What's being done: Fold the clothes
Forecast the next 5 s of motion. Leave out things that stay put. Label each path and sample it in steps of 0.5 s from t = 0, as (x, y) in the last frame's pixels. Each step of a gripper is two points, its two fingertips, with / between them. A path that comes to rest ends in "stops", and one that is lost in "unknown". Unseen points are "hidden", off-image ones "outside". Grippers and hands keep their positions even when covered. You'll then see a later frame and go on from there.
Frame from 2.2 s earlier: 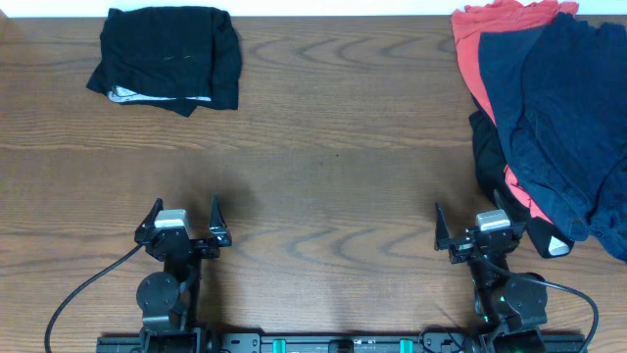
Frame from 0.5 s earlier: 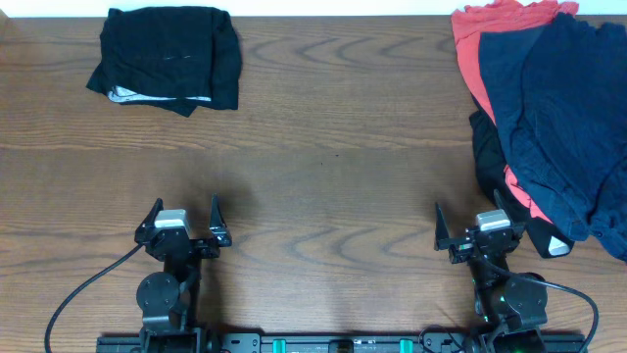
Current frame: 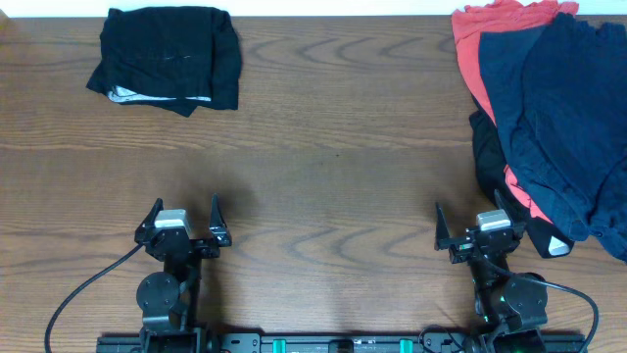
robot's left gripper: (162, 201)/(214, 198) (162, 201)/(214, 198) (161, 202)/(214, 198) (147, 170)/(204, 164) (148, 141)/(205, 136) (186, 149)/(233, 145) (206, 144)/(251, 141) (245, 138)/(294, 146) (244, 137)/(292, 145) (244, 137)/(292, 145) (240, 132)/(289, 139)
robot's right gripper: (438, 203)/(493, 191) (443, 197)/(500, 186) (461, 187)/(523, 183) (476, 153)/(545, 149) (439, 89)/(501, 69) (408, 82)/(458, 61) (496, 97)/(541, 99) (516, 121)/(545, 130) (524, 134)/(539, 140) (528, 140)/(528, 140) (547, 91)/(547, 91)

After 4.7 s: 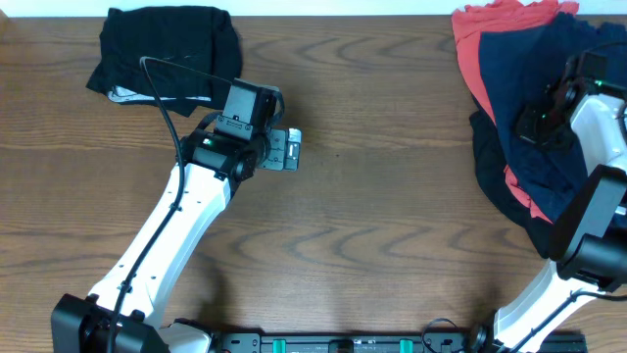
navy blue shorts: (572, 126) (573, 132) (485, 123) (395, 139) (365, 145) (365, 145) (365, 145) (365, 145) (364, 145) (363, 145) (335, 148)
robot's left gripper: (244, 136)/(292, 143) (223, 123)/(274, 127) (160, 123)/(216, 116) (129, 134)/(185, 120) (131, 139)/(186, 125) (190, 150)/(239, 143) (193, 151)/(241, 145) (193, 151)/(241, 145) (193, 150)/(241, 144) (216, 155)/(256, 155) (201, 167)/(202, 167)
robot's right gripper: (530, 139)/(530, 139) (526, 60)/(526, 60) (349, 57)/(349, 57) (259, 125)/(259, 125) (272, 115)/(305, 93) (406, 95)/(444, 90) (461, 143)/(492, 151) (467, 165)/(499, 176) (504, 158)/(538, 177) (473, 103)/(512, 110) (446, 96)/(485, 95)

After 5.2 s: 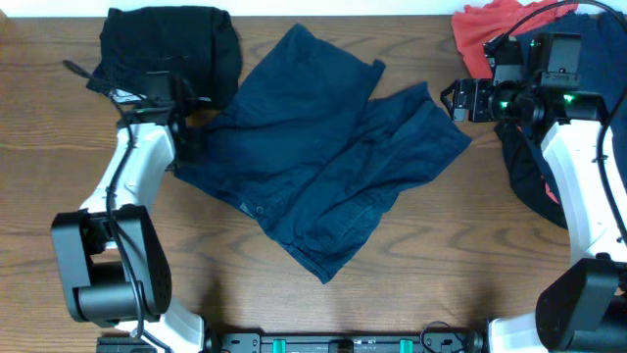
robot's left gripper: (154, 157)/(189, 152) (183, 168)/(231, 160) (277, 210)/(325, 219) (282, 253)/(329, 256) (302, 257)/(343, 259) (305, 267)/(330, 269) (310, 273)/(311, 273) (305, 265)/(306, 265) stops
robot's right gripper: (443, 95)/(483, 93) (446, 96)/(488, 94) (450, 95)/(494, 93) (450, 93)/(494, 91) (446, 102)/(486, 101) (446, 102)/(485, 101) (450, 117)/(485, 118) (451, 144)/(477, 148) (449, 150)/(467, 153) (445, 157)/(467, 162) (445, 154)/(456, 157)

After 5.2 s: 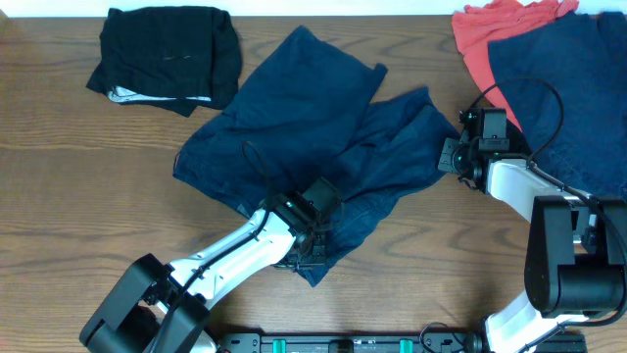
navy blue shorts: (315, 154) (347, 162) (363, 169) (358, 167) (343, 154) (324, 150) (323, 147) (317, 148) (332, 176) (347, 203) (345, 197)
robot's left gripper: (305, 261)/(306, 261) (305, 258)/(306, 257) (295, 265)/(296, 265) (268, 236)/(269, 236) (234, 196)/(235, 195) (202, 175)/(203, 175) (204, 154)/(205, 153) (214, 170)/(215, 170) (200, 208)/(201, 208) (198, 228)/(199, 227) (197, 199)/(198, 199)
robot's right gripper: (450, 154)/(450, 154) (511, 113)/(511, 113) (529, 122)/(529, 122) (490, 87)/(490, 87) (440, 52)/(440, 52) (398, 70)/(398, 70) (403, 77)/(403, 77) (435, 92)/(435, 92) (490, 134)/(490, 134) (515, 144)/(515, 144) (460, 113)/(460, 113)

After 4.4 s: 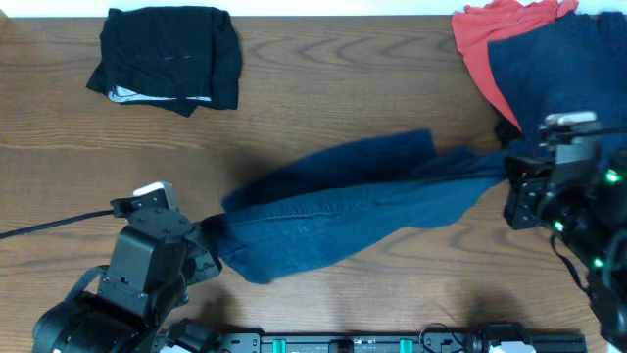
navy blue shorts: (348, 204) (346, 198) (344, 192) (343, 188) (344, 185) (344, 184) (344, 184) (344, 184) (340, 181) (322, 165) (303, 150)
robot's left gripper: (199, 228)/(200, 228) (191, 206)/(193, 205) (211, 171)/(212, 171) (209, 185)/(210, 184) (206, 206)/(218, 201) (191, 208)/(235, 189) (217, 232)/(258, 216) (231, 238)/(266, 223) (245, 221)/(258, 215) (219, 197)/(221, 196) (211, 191)/(213, 190)
robot's right gripper: (510, 154)/(510, 154) (468, 117)/(468, 117) (440, 101)/(440, 101) (423, 97)/(423, 97) (411, 88)/(421, 86) (397, 83)/(429, 75) (403, 105)/(426, 95) (403, 105)/(425, 94) (409, 97)/(421, 92) (416, 92)/(419, 91) (389, 102)/(389, 102)

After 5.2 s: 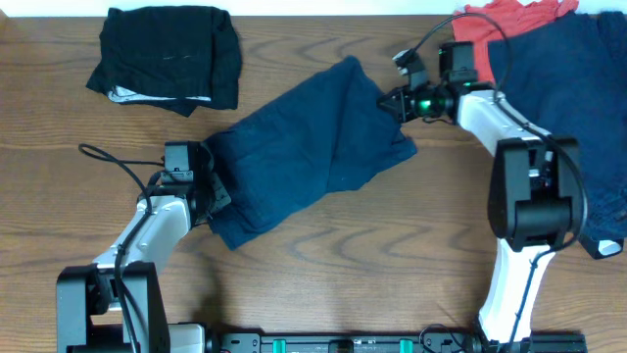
navy blue shorts: (303, 152) (301, 153) (293, 155) (300, 153) (324, 146) (344, 137) (352, 136) (357, 138) (361, 138) (359, 138) (357, 127)
robot's left gripper: (212, 199)/(213, 198) (206, 193)/(208, 192) (197, 179)/(199, 179) (208, 150)/(209, 149) (285, 112)/(286, 111) (349, 117)/(350, 117) (352, 121)/(354, 121) (337, 119)/(380, 120) (245, 105)/(292, 97) (236, 112)/(284, 106) (236, 114)/(284, 107)
robot's right gripper: (377, 103)/(377, 103) (365, 119)/(365, 119) (374, 143)/(374, 143) (374, 155)/(374, 155) (374, 155)/(374, 155) (372, 153)/(372, 153) (387, 117)/(387, 117) (434, 82)/(434, 82) (407, 114)/(425, 113) (405, 141)/(418, 139) (408, 112)/(408, 112)

